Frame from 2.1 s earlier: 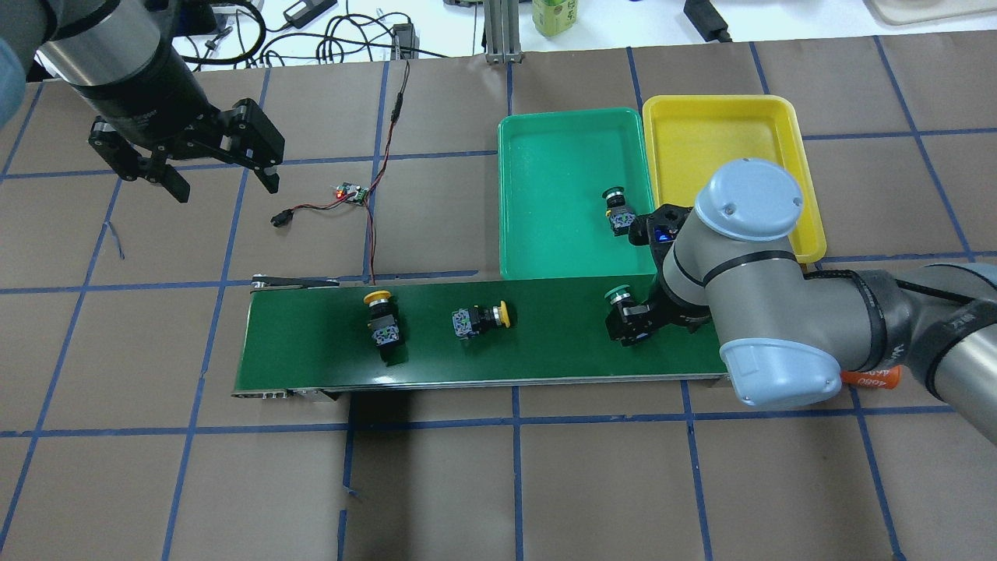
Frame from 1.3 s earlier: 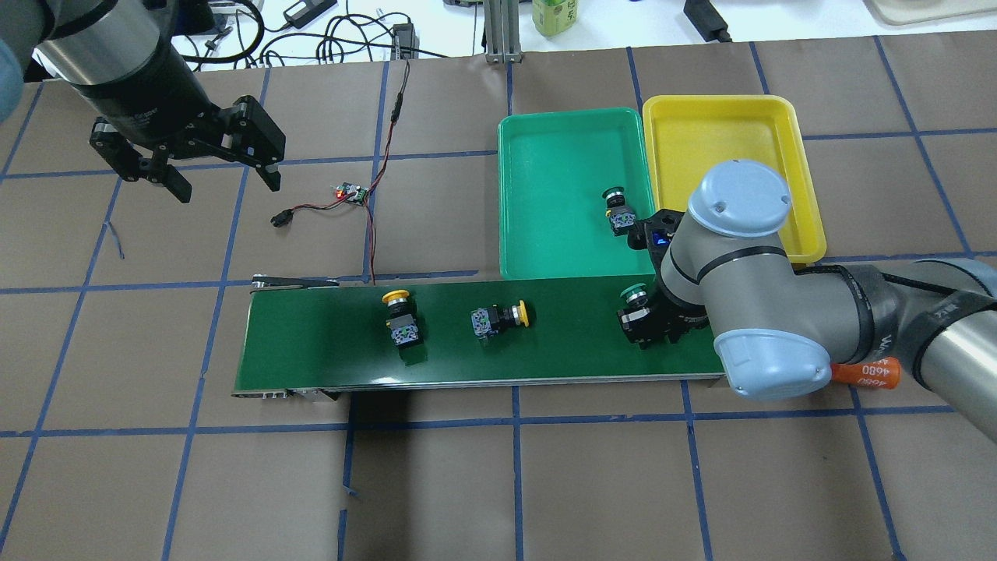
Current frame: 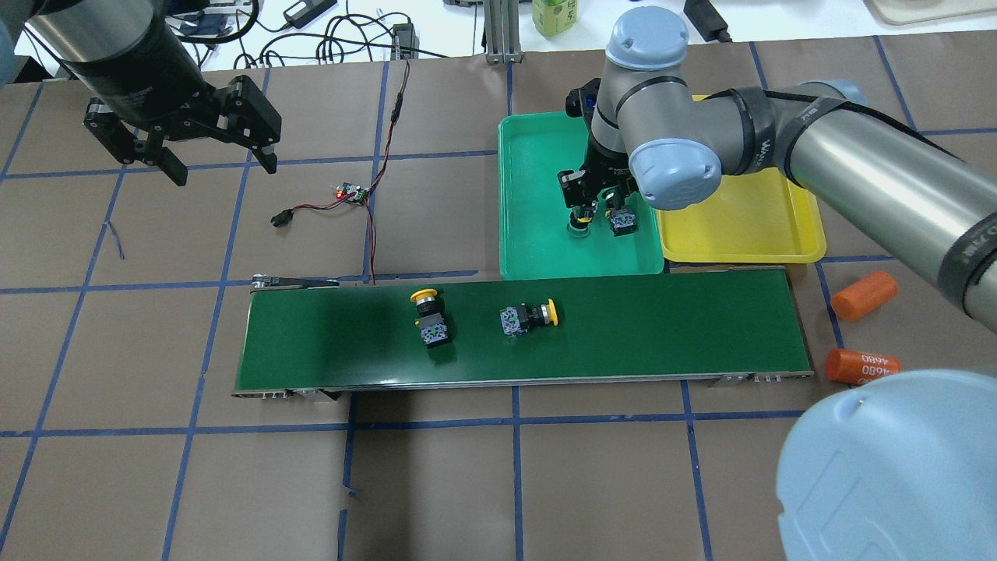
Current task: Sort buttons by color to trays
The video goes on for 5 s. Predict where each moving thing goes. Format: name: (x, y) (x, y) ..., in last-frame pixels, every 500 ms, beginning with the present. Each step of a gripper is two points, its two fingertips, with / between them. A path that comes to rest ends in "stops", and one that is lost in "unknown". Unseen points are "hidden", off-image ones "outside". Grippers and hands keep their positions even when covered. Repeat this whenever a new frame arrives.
green-capped push button: (583, 210) (562, 202) (542, 196) stops
yellow-capped push button: (528, 316) (539, 316) (550, 316) (561, 316) (571, 315) (583, 315) (595, 315) (606, 315) (618, 314) (630, 313) (640, 312)
yellow-capped push button: (430, 318) (441, 317) (452, 316) (463, 316) (473, 315) (484, 315) (495, 315) (506, 313) (517, 313) (529, 313) (540, 313)
robot's right gripper: (585, 210)/(613, 205) (590, 213)/(647, 202) (643, 254)/(707, 243) (672, 333)/(736, 319) (679, 340)/(726, 302) (684, 349)/(703, 293) (687, 344)/(688, 284) (681, 340)/(681, 284) (675, 338)/(675, 282) (667, 337)/(666, 280) (665, 337)/(664, 280)

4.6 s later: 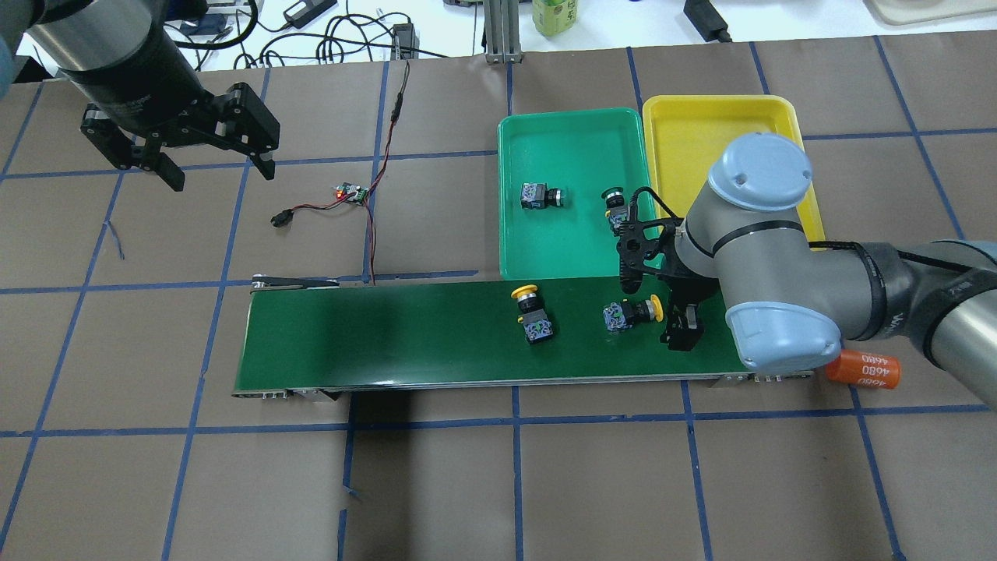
yellow-capped push button: (632, 313) (642, 312) (651, 310) (664, 298) (692, 245) (708, 215) (710, 210) hidden hidden hidden hidden
yellow-capped push button: (531, 313) (543, 313) (555, 312) (566, 312) (577, 312) (588, 311) (598, 310) (609, 310) (620, 310) (630, 310) (640, 308)
robot's right gripper: (666, 336)/(665, 280) (665, 337)/(664, 280) (664, 335)/(663, 287) (668, 314)/(668, 294) (689, 251)/(690, 232) (724, 220)/(725, 202) (723, 228)/(727, 185) (700, 250)/(728, 208) (660, 286)/(710, 255) (625, 316)/(686, 303) (619, 336)/(672, 324)

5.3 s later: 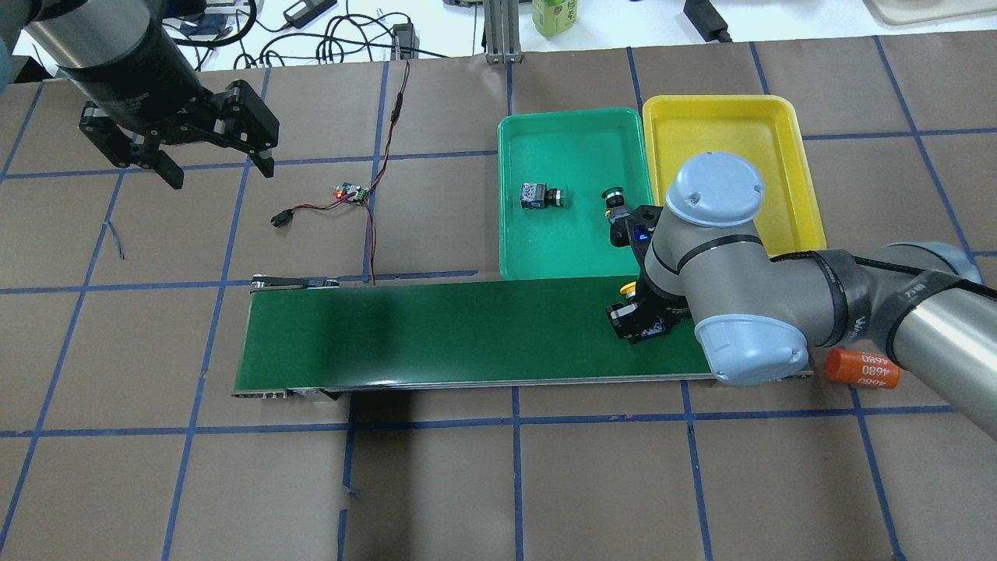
yellow-capped push button: (643, 307) (656, 275) (687, 226) (758, 193) (756, 207) stops
robot's right gripper: (625, 336)/(668, 324) (641, 302)/(667, 294) (687, 246)/(712, 237) (758, 206)/(782, 200) (755, 199)/(796, 188) (749, 189)/(808, 174) (717, 205)/(797, 194) (679, 236)/(771, 229) (671, 221)/(762, 216) stops

